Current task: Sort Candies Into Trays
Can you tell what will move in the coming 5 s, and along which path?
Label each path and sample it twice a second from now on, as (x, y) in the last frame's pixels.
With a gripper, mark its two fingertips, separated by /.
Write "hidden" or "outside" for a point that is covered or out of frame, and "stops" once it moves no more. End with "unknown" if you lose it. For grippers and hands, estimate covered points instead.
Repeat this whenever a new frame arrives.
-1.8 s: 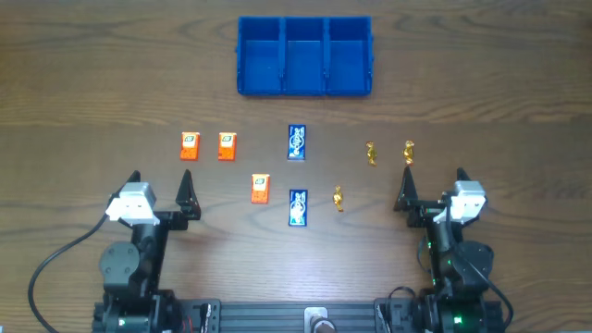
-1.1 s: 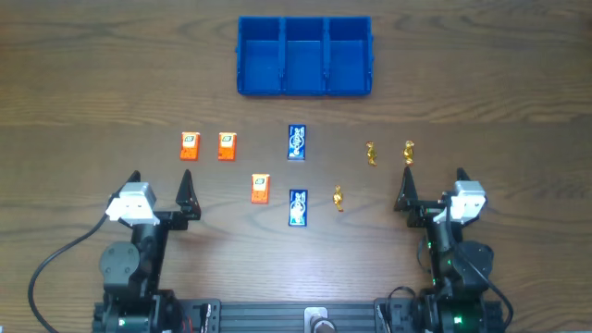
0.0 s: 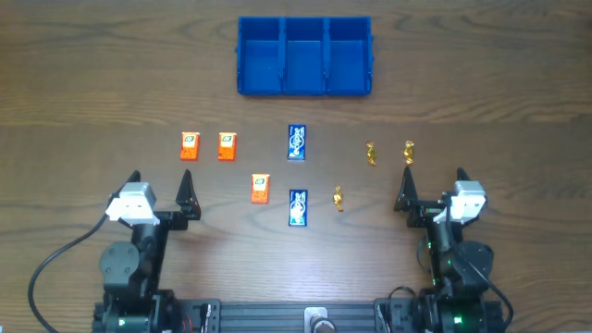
robot's left gripper: (145, 165)/(193, 169) (145, 165)/(193, 169) (134, 136)/(186, 138) (167, 112)/(210, 113) (181, 128)/(220, 132) (177, 137)/(215, 140) (181, 137)/(205, 140) (189, 137)/(203, 139) (189, 109)/(204, 109) (248, 5)/(266, 7) (266, 36)/(281, 38)

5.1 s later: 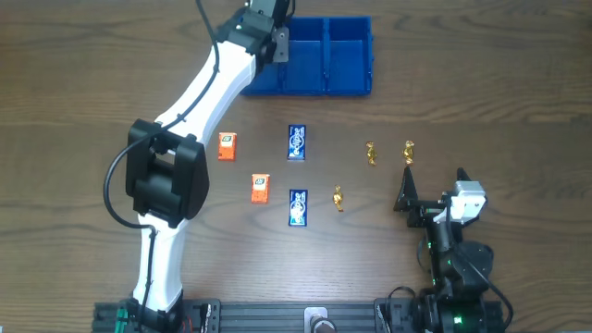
robot's left gripper: (265, 34)/(280, 35) (248, 29)/(283, 31) (229, 40)/(280, 45) (221, 133)/(264, 133) (216, 142)/(255, 139) (220, 141)/(255, 141) (232, 140)/(245, 141) (234, 131)/(248, 131) (252, 26)/(270, 25) (258, 33)/(273, 33) (249, 34)/(284, 34)

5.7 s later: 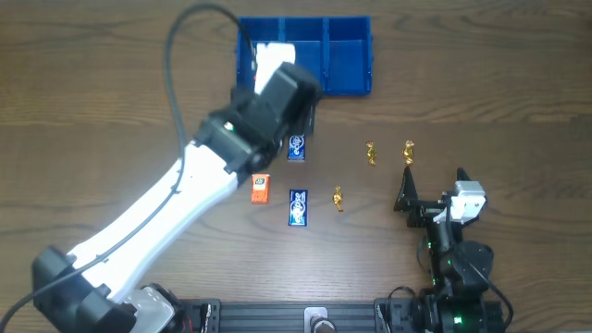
orange Tic Tac box: (260, 189) hidden hidden hidden hidden hidden hidden hidden hidden hidden (262, 76)
robot's left gripper: (266, 87)/(313, 93) (259, 157)/(299, 159) (250, 183)/(287, 183) (251, 186)/(287, 187) (253, 185)/(285, 185) (260, 184)/(277, 184) (263, 179)/(276, 179) (253, 60)/(270, 58) (254, 36)/(269, 35) (259, 40)/(273, 40) (239, 28)/(284, 27)

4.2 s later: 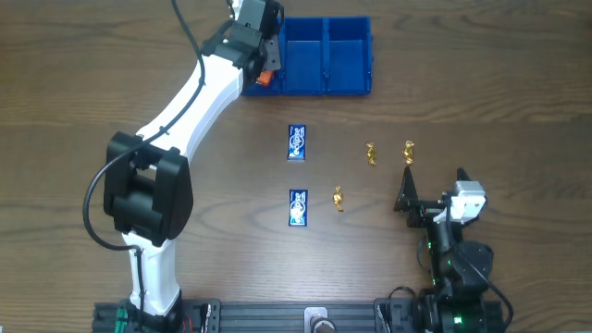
robot's left gripper: (258, 43)/(272, 42) (250, 40)/(281, 39) outside outside (82, 123)/(149, 127) (140, 150)/(193, 163) (160, 162)/(208, 175) stops

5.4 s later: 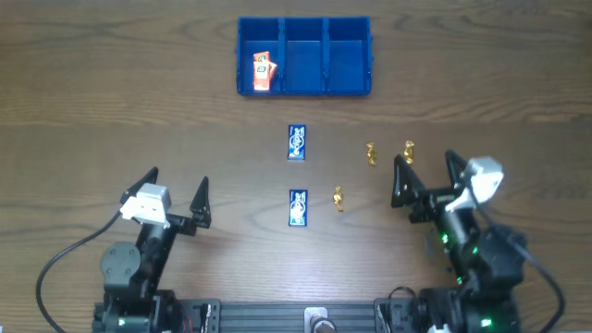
robot's right gripper: (398, 157)/(444, 151) (353, 133)/(397, 134) (295, 178)/(339, 172) (281, 204)/(323, 197) (279, 205)/(320, 200) (282, 202)/(316, 199) (291, 200)/(307, 198) (290, 198)/(305, 197) (290, 153)/(306, 151) (294, 14)/(312, 13) (296, 36)/(312, 35)

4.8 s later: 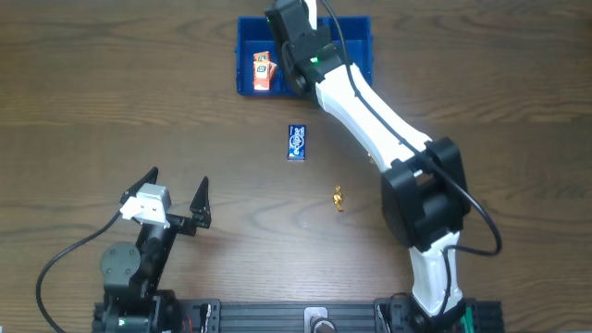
robot's right gripper: (296, 37)/(312, 35) (294, 33)/(309, 31) (280, 43)/(321, 38) (283, 45)/(330, 37) (279, 126)/(322, 118) (279, 143)/(318, 138) (284, 145)/(313, 142) (291, 144)/(304, 143) (290, 65)/(306, 65) (294, 25)/(309, 24) (301, 43)/(314, 43)

